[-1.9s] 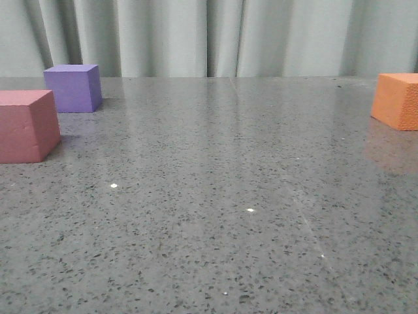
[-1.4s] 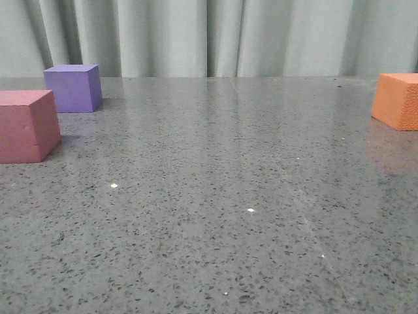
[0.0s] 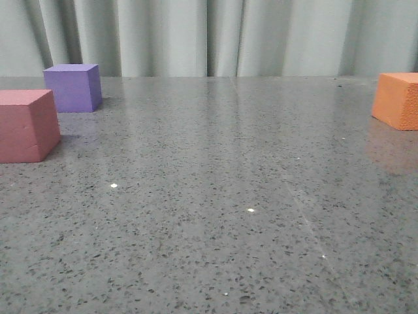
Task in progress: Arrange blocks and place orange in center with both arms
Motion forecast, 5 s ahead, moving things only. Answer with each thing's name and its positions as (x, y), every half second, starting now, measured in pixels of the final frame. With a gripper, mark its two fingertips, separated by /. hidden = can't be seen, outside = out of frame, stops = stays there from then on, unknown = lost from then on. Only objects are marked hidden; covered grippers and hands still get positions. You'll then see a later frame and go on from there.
orange block: (401, 101) (401, 101) (401, 101) (401, 101) (384, 83) (331, 51) (245, 75) (228, 86) (211, 96) (204, 100) (204, 100)
robot's right gripper: outside outside (401, 39)/outside (387, 85)/outside (392, 89)/outside (309, 34)/(345, 37) (218, 65)/(254, 72) (194, 84)/(230, 89) (186, 85)/(234, 91) (188, 20)/(240, 30) outside

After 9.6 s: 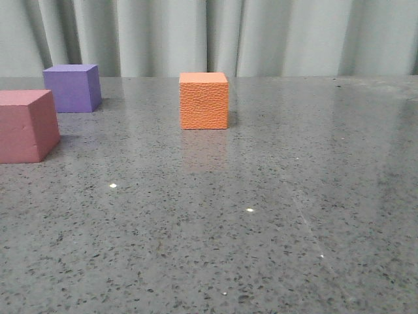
orange block: (204, 100) (204, 100) (204, 100) (204, 100) (204, 100) (204, 100) (204, 100) (204, 100) (204, 100) (204, 100) (197, 77)
robot's left gripper: outside outside outside outside outside (190, 11)/(242, 3) (184, 31)/(236, 28) (178, 51)/(228, 47) (180, 73)/(229, 71) (181, 99)/(229, 99) (191, 97)/(221, 97)

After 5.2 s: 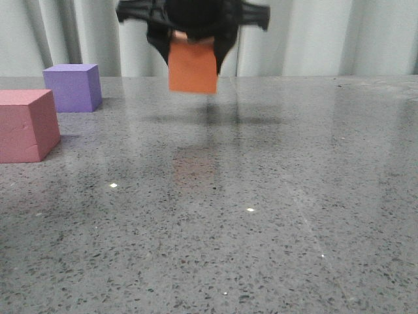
orange block: (193, 63) (127, 12) (81, 28) (34, 44) (43, 70) (52, 96) (52, 101) stops
robot's left gripper: (183, 66)/(213, 67) outside/(151, 2) (18, 25)/(54, 26) (24, 38)/(58, 38) (42, 76)/(73, 76) (49, 98)/(80, 99) (44, 98)/(77, 99) (43, 99)/(81, 100) (44, 101)/(86, 102) (37, 80)/(81, 81) outside

